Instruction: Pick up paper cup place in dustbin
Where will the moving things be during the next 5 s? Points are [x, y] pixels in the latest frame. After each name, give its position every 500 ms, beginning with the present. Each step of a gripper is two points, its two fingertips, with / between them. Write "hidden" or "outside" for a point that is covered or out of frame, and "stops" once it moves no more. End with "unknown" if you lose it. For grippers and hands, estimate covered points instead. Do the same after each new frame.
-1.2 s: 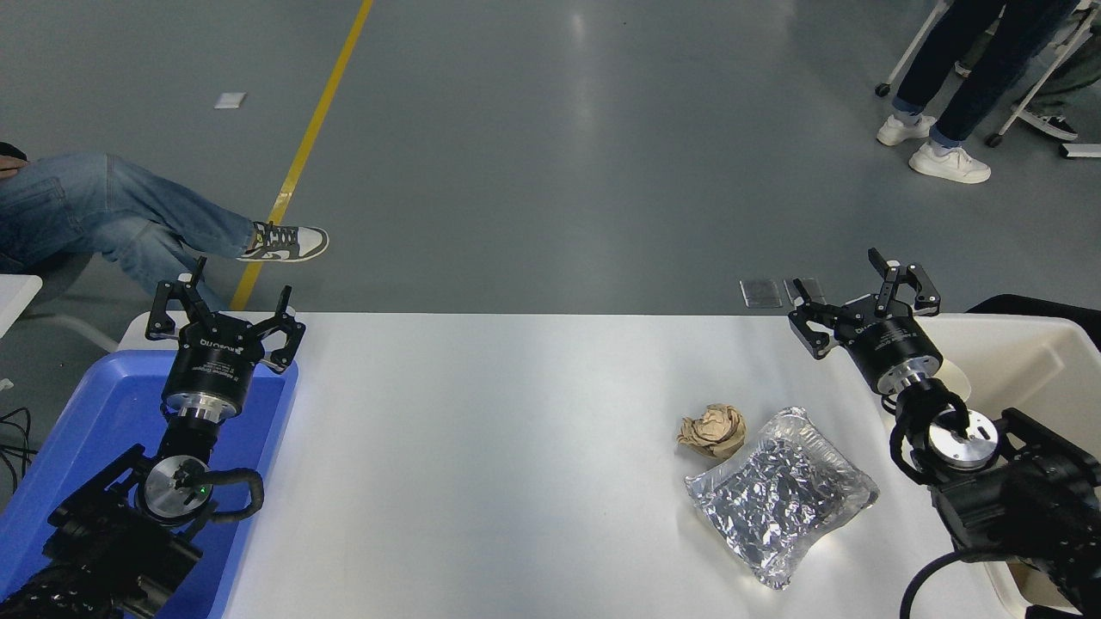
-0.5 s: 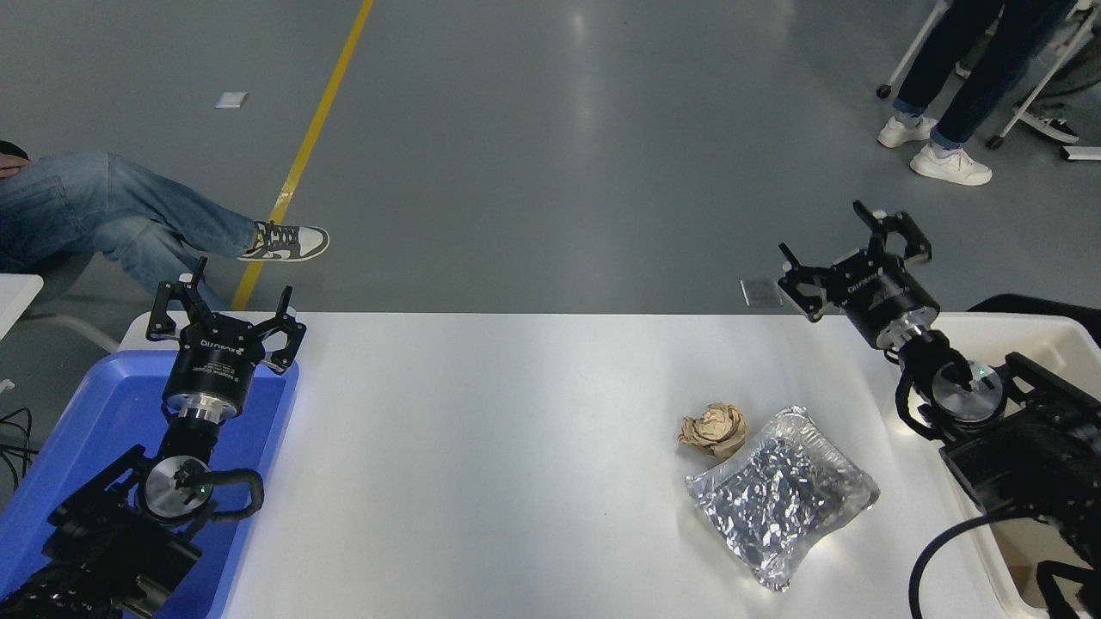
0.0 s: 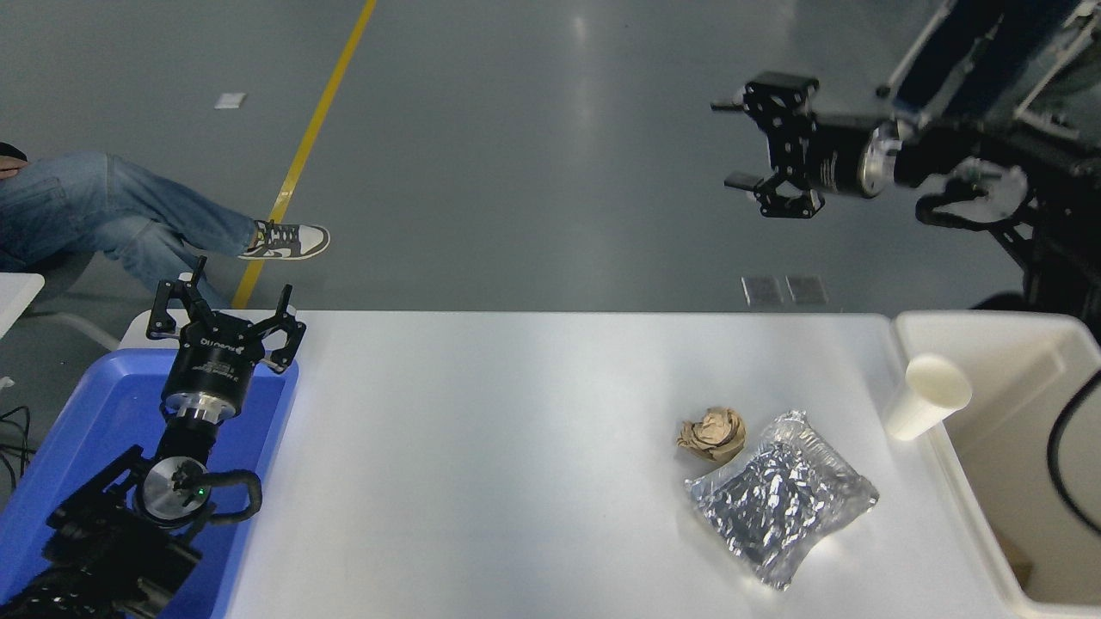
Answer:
white paper cup: [926, 395] [926, 395] [926, 395] [926, 395] [926, 395] [926, 395] [919, 395] [915, 368] [939, 272] [996, 214] hidden
robot's right gripper: [727, 102]/[728, 180] [716, 285]/[793, 285] [864, 392]/[965, 385] [941, 374]/[1042, 359] [969, 358]/[1055, 349] [954, 386]/[1019, 387] [950, 392]/[950, 392] [937, 376]/[937, 376] [984, 260]/[984, 260] [1006, 159]/[1006, 159] outside

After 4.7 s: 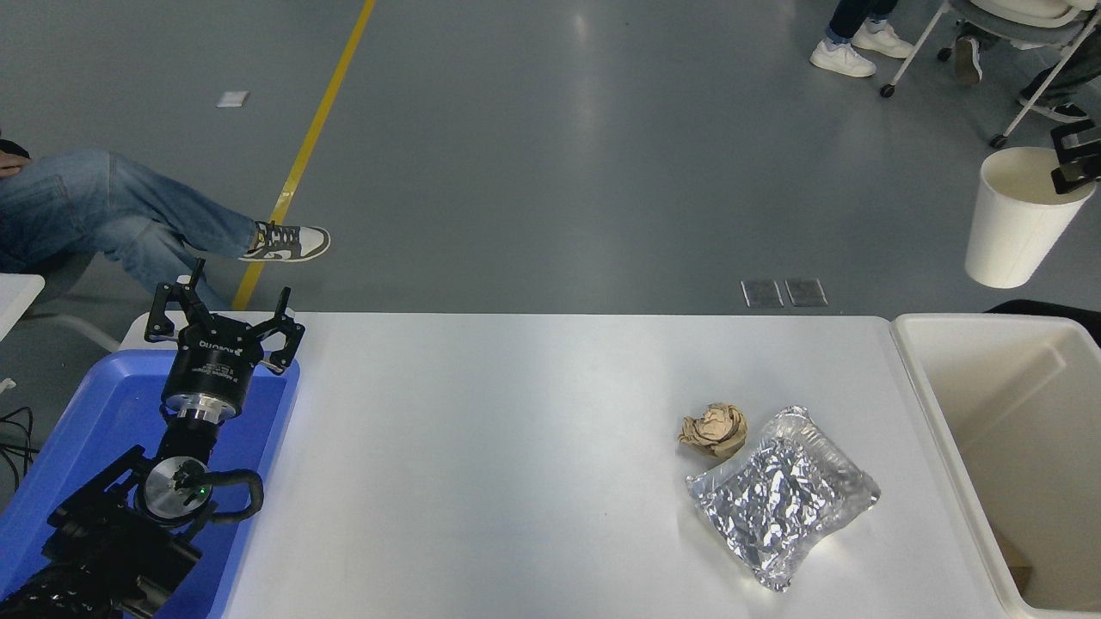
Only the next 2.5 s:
white paper cup: [1025, 215] hidden [1075, 438] hidden hidden hidden
robot's right gripper: [1059, 179]/[1059, 179] outside outside [1045, 461]/outside [1000, 377]/[1084, 393] [836, 299]/[917, 308]

